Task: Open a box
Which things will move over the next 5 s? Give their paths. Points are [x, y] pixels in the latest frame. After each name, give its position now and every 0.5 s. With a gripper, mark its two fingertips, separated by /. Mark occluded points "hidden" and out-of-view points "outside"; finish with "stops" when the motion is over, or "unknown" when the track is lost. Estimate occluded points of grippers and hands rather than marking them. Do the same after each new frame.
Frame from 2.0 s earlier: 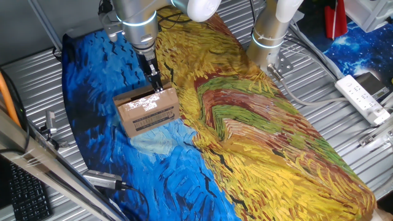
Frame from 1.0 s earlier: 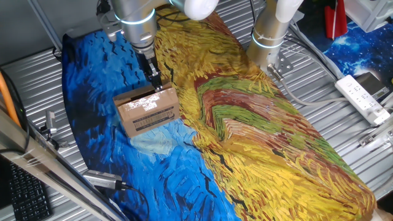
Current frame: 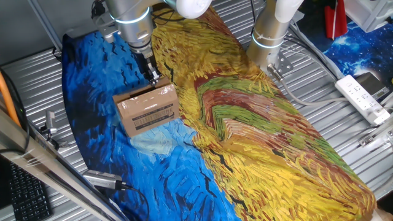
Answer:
robot gripper: [155, 88]/[154, 85] [155, 88]/[154, 85] [155, 88]/[154, 85] [154, 88]/[153, 85] [154, 88]/[153, 85] [154, 87]/[153, 85] [153, 85]/[152, 83] [152, 82]/[151, 80] [152, 80]/[150, 77] [152, 76]/[150, 74] [151, 76]/[150, 73]

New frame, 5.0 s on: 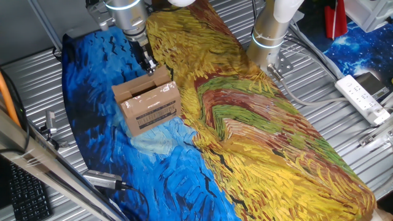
robot gripper: [151, 76]/[150, 73] [152, 76]/[150, 73] [154, 77]/[152, 74] [154, 78]/[152, 75] [152, 79]/[151, 77] [151, 82]/[150, 79] [151, 85]/[150, 82] [151, 87]/[150, 85] [152, 90]/[150, 88] stops

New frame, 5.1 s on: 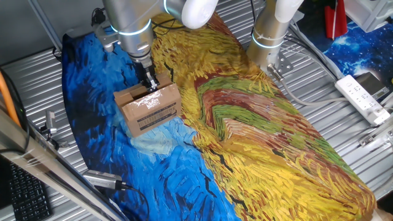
robot gripper: [154, 93]/[152, 90] [154, 94]/[153, 92] [155, 95]/[154, 93] [156, 96]/[155, 94] [157, 97]/[155, 95] [157, 100]/[156, 97] [159, 103]/[157, 101] [160, 106]/[159, 104] [161, 110]/[159, 108] [161, 114]/[160, 111] [161, 117]/[159, 114]

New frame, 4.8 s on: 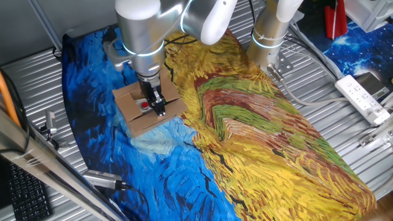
robot gripper: [161, 116]/[160, 114] [160, 118]/[159, 115] [160, 120]/[159, 117] [160, 119]/[158, 117] [159, 114]/[158, 112] [159, 109]/[158, 107] [158, 103]/[157, 101] [156, 95]/[155, 93] [155, 89]/[154, 87] stops

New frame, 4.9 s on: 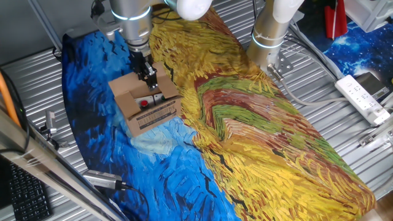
robot gripper: [153, 90]/[152, 87] [152, 91]/[150, 89] [151, 93]/[150, 91] [151, 95]/[150, 92] [151, 95]/[150, 93] [151, 95]/[149, 92] [151, 92]/[150, 90] [150, 93]/[148, 90] [147, 96]/[146, 94] stops

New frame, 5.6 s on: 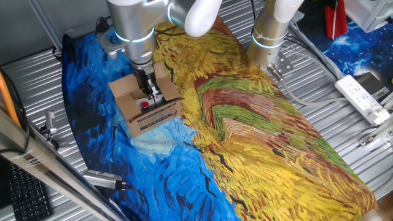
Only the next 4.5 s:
robot gripper: [153, 98]/[152, 96] [155, 98]/[154, 96] [157, 96]/[156, 93] [160, 94]/[159, 91] [163, 91]/[162, 89] [168, 88]/[166, 85] [174, 84]/[173, 82] [180, 82]/[178, 79] [184, 81]/[182, 79] [187, 82]/[185, 79]

